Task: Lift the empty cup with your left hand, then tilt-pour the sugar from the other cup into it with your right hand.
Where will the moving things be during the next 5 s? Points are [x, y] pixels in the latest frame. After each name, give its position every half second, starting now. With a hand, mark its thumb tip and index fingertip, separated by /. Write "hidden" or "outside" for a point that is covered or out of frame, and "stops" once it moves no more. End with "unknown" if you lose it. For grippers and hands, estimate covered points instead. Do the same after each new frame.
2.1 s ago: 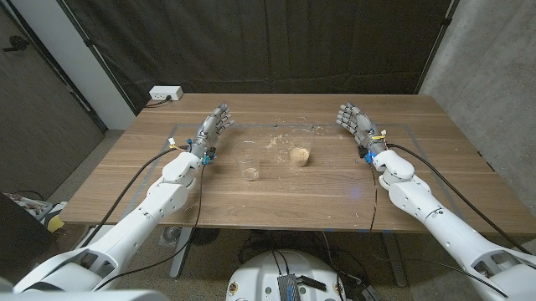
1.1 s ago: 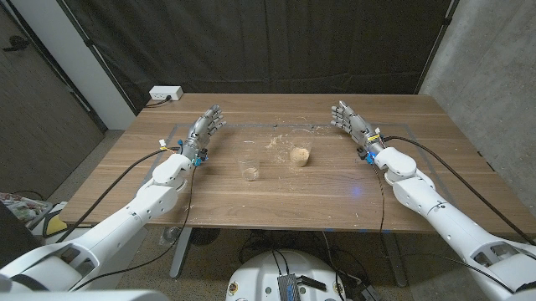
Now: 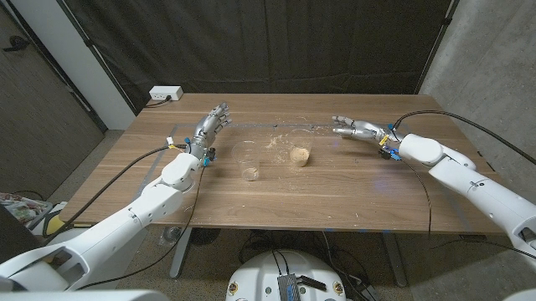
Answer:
left robot hand: [226, 112]/[225, 104] [228, 115]/[226, 105] [226, 115]/[225, 106] [224, 116]/[223, 106] [223, 117]/[221, 108] [219, 119]/[218, 110] stops
right robot hand: [333, 130]/[333, 118] [332, 145]/[332, 125] [329, 153]/[328, 131] [324, 160]/[323, 135] [314, 160]/[315, 135] [306, 159]/[306, 136] [301, 156]/[301, 135] [296, 154]/[297, 134] stops

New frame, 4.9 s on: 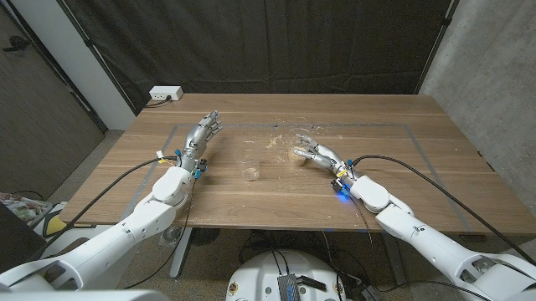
clear plastic cup with sugar: [298, 147] [301, 144] [302, 147] [303, 147] [305, 139] [307, 130] [314, 117] [323, 108] [323, 106] [323, 104] [332, 97]
left robot hand: [218, 120]/[217, 111] [219, 120]/[218, 111] [220, 120]/[219, 113] [220, 121]/[219, 114] [219, 120]/[219, 113] [219, 119]/[219, 111] [221, 117]/[221, 109] [223, 116]/[223, 109] [221, 119]/[223, 112] [220, 122]/[223, 115] [226, 127]/[228, 120]
right robot hand: [294, 151]/[297, 135] [295, 147]/[299, 130] [295, 150]/[299, 134] [296, 150]/[299, 136] [299, 141]/[301, 128] [301, 131]/[303, 120] [308, 119]/[311, 107] [316, 109]/[321, 98] [316, 108]/[321, 96] [316, 106]/[322, 94] [324, 100]/[330, 87]

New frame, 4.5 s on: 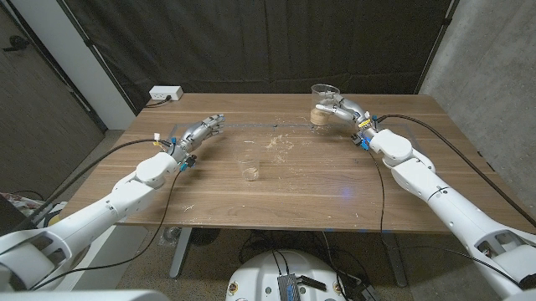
clear plastic cup with sugar: [323, 104] [332, 97] [341, 91] [341, 89] [334, 84] [331, 81] [328, 79] [331, 74] [332, 73] [335, 71] [339, 70]
left robot hand: [220, 122]/[223, 115] [226, 127]/[228, 120] [231, 131]/[233, 125] [228, 138]/[229, 130] [218, 144]/[219, 132] [210, 147]/[213, 130] [219, 156]/[214, 128] [227, 161]/[222, 130] [230, 168]/[227, 139] [237, 171]/[235, 142] [244, 173]/[244, 145]
right robot hand: [316, 106]/[322, 94] [324, 100]/[330, 87] [332, 95]/[338, 80] [332, 93]/[338, 78] [325, 89]/[332, 73] [322, 87]/[327, 70] [319, 84]/[325, 68] [322, 80]/[327, 63] [323, 79]/[329, 61] [325, 77]/[331, 58] [330, 77]/[336, 58]

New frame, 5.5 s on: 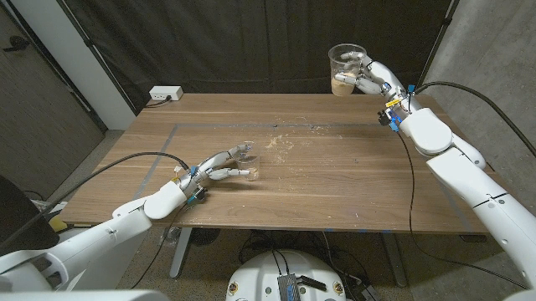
clear plastic cup with sugar: [346, 69] [351, 69] [356, 69] [357, 69] [359, 69] [361, 67] [365, 63] [371, 62] [377, 63] [377, 68] [373, 76]
empty clear plastic cup: [248, 161] [249, 159] [247, 158] [252, 156] [256, 156] [254, 153] [245, 134] [246, 118] [250, 104] [255, 94] [262, 87]
left robot hand: [250, 172]/[249, 146] [249, 164]/[249, 139] [248, 161]/[250, 139] [254, 161]/[252, 146] [259, 162]/[257, 149] [257, 158]/[255, 146] [248, 138]/[243, 129] [250, 121]/[243, 114] [255, 106]/[247, 100] [261, 95]/[252, 90] [267, 88]/[259, 84]
right robot hand: [335, 76]/[341, 56] [340, 77]/[346, 56] [345, 77]/[350, 57] [347, 77]/[352, 57] [348, 76]/[354, 56] [351, 74]/[356, 55] [355, 67]/[362, 50] [361, 65]/[367, 51] [368, 65]/[373, 52] [369, 70]/[373, 58] [365, 77]/[368, 67]

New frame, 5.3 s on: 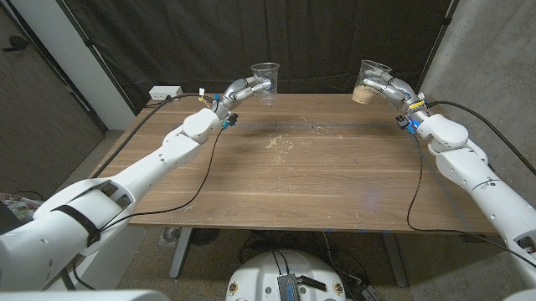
clear plastic cup with sugar: [370, 81] [373, 76] [379, 59] [381, 33] [373, 16] [356, 11] [339, 18] [325, 28] [316, 40] [311, 50] [311, 57]
empty clear plastic cup: [265, 83] [270, 85] [274, 87] [277, 88] [277, 89] [278, 89] [279, 89] stops
left robot hand: [271, 84]/[263, 79] [275, 85]/[267, 80] [279, 87]/[271, 83] [281, 89]/[273, 84] [281, 89]/[274, 84] [281, 90]/[274, 84] [283, 91]/[276, 84] stops
right robot hand: [363, 81]/[366, 73] [366, 75]/[368, 67] [372, 57]/[374, 48] [374, 32]/[374, 23] [366, 13]/[366, 5] [349, 9]/[348, 1] [332, 19]/[330, 9] [318, 33]/[315, 23] [309, 48]/[307, 38] [306, 59]/[302, 49] [306, 67]/[301, 56]

